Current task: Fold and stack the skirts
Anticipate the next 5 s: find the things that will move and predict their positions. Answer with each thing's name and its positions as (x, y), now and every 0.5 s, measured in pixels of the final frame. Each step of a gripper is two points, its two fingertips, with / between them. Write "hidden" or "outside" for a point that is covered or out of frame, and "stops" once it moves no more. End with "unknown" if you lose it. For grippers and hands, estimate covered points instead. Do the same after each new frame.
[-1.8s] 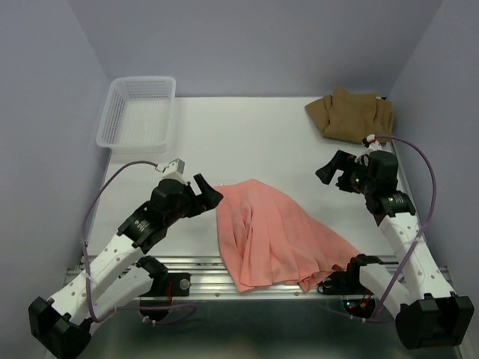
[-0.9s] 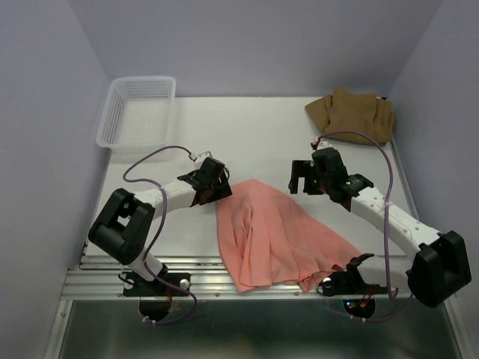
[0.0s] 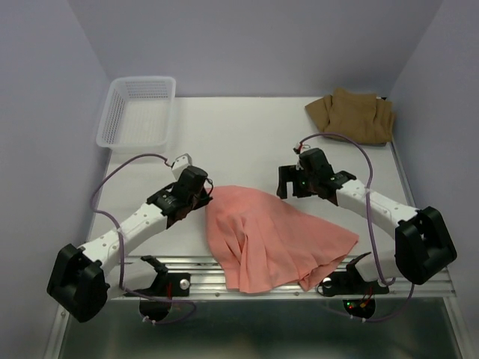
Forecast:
pink pleated skirt: (269, 239) (269, 240) (275, 245) (287, 249) (290, 252) (284, 255) (278, 258) (292, 125) (262, 167) (261, 170) (260, 173)
robot's left gripper: (207, 196)/(207, 196) (228, 181)/(228, 181) (257, 196)/(257, 196) (309, 225)/(309, 225) (297, 242)/(297, 242) (305, 255)/(305, 255) (301, 239)/(301, 239) (256, 98)/(256, 98) (220, 214)/(240, 216) (222, 212)/(242, 209) (237, 219)/(260, 217)
robot's right gripper: (276, 193)/(298, 191) (242, 201)/(258, 187) (249, 189)/(270, 186) (304, 176)/(328, 187) (295, 189)/(320, 187) (270, 218)/(280, 218) (274, 198)/(274, 198) (314, 91)/(315, 91) (305, 192)/(325, 201) (295, 180)/(318, 184) (280, 194)/(305, 189)

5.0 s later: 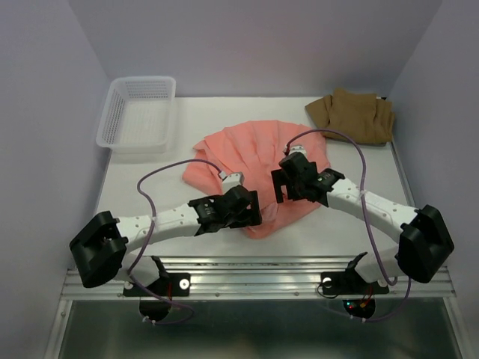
pink pleated skirt: (260, 173) (260, 173) (259, 175) (259, 176) (248, 157) (250, 164) (260, 116) (263, 139) (264, 178) (264, 186) (263, 187)
robot's left gripper: (237, 220)/(260, 218) (232, 222)/(257, 221) (234, 225)/(235, 225) (227, 222)/(228, 222) (198, 128)/(198, 128) (182, 108)/(183, 108) (209, 75)/(209, 75) (215, 139)/(215, 139) (200, 188)/(221, 183) (228, 207)/(248, 204) (238, 224)/(258, 221)
robot's right gripper: (280, 194)/(306, 188) (284, 193)/(309, 188) (302, 186)/(325, 187) (321, 187)/(321, 187) (323, 124)/(323, 124) (337, 95)/(337, 95) (329, 73)/(329, 73) (323, 146)/(324, 146) (313, 176)/(336, 177) (292, 197)/(311, 203) (292, 207)/(312, 214)

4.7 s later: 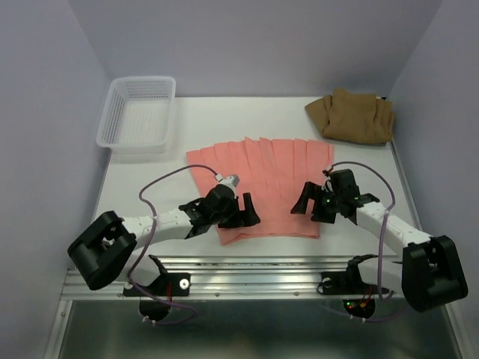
robot's left gripper: (239, 221)/(259, 219) (236, 228)/(255, 224) (231, 233)/(251, 229) (213, 201)/(234, 195) (207, 193)/(228, 187) (212, 214)/(232, 207) (179, 210)/(198, 195) (168, 217)/(181, 205) (179, 201)/(179, 201) (176, 203)/(176, 203) (174, 203)/(174, 203)
robot's right gripper: (290, 211)/(309, 218) (293, 200)/(313, 208) (292, 186)/(313, 188) (295, 207)/(315, 213) (297, 200)/(317, 209) (299, 176)/(322, 181) (246, 216)/(268, 202) (241, 242)/(261, 224) (245, 246)/(264, 227) (252, 257)/(266, 237) (257, 252)/(258, 250)

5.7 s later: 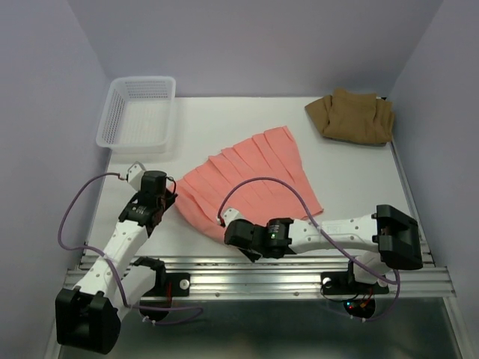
pink pleated skirt: (252, 191) (251, 185) (251, 179) (259, 172) (265, 169) (270, 170) (275, 172) stops
robot's left gripper: (169, 195)/(169, 195) (174, 161)/(174, 161) (199, 131)/(199, 131) (230, 107)/(230, 107) (249, 103)/(249, 103) (266, 111)/(266, 111) (277, 117)/(277, 117) (281, 123)/(282, 122) (279, 116)/(297, 113) (256, 124)/(278, 122) (234, 159)/(257, 156)
robot's right gripper: (248, 248)/(248, 248) (251, 232)/(251, 232) (267, 211)/(267, 211) (281, 203)/(281, 203) (293, 198)/(293, 197) (305, 198)/(305, 198) (311, 202)/(311, 203) (313, 202)/(315, 202) (314, 195)/(339, 203) (298, 183)/(321, 187) (287, 191)/(308, 195)

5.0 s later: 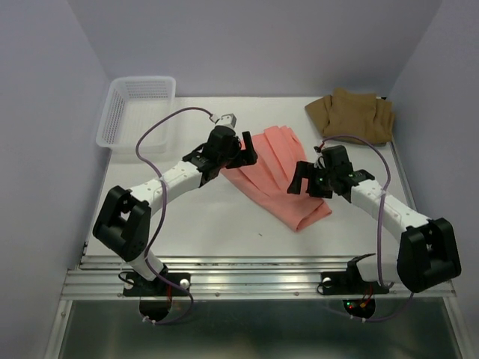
pink pleated skirt: (275, 175) (279, 175) (284, 175) (279, 178) (263, 183) stops
robot's left gripper: (234, 159)/(257, 156) (239, 156)/(261, 154) (239, 166)/(260, 165) (232, 172)/(253, 169) (220, 187)/(240, 181) (216, 188)/(237, 182) (233, 152)/(255, 148) (245, 169)/(267, 168) (237, 181)/(258, 179) (212, 178)/(234, 173) (214, 150)/(237, 146)
robot's right gripper: (287, 191)/(308, 194) (306, 188)/(327, 196) (305, 185)/(326, 194) (287, 191)/(306, 193) (289, 215)/(311, 221) (295, 210)/(318, 215) (280, 198)/(300, 200) (281, 213)/(302, 217) (282, 212)/(303, 217) (288, 214)/(310, 219) (295, 176)/(319, 182)

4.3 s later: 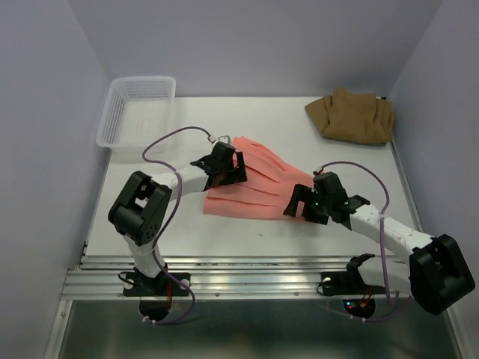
pink pleated skirt: (260, 185) (260, 186) (261, 186) (261, 186) (261, 185) (265, 173) (271, 175) (271, 176) (273, 177) (275, 178) (256, 202)
robot's left gripper: (223, 180)/(244, 177) (212, 157)/(235, 152) (219, 140)/(240, 137) (227, 152)/(235, 152) (233, 147)/(233, 147) (237, 132)/(237, 132) (242, 135)/(247, 135) (239, 129)/(259, 127) (249, 138)/(268, 138) (245, 146)/(265, 145) (212, 178)/(233, 174)
robot's right gripper: (285, 213)/(306, 218) (292, 189)/(314, 194) (308, 169)/(332, 176) (306, 176)/(323, 181) (314, 174)/(315, 174) (326, 167)/(326, 167) (328, 163)/(338, 167) (311, 144)/(331, 152) (302, 160)/(320, 171) (303, 157)/(322, 167) (271, 183)/(291, 187)

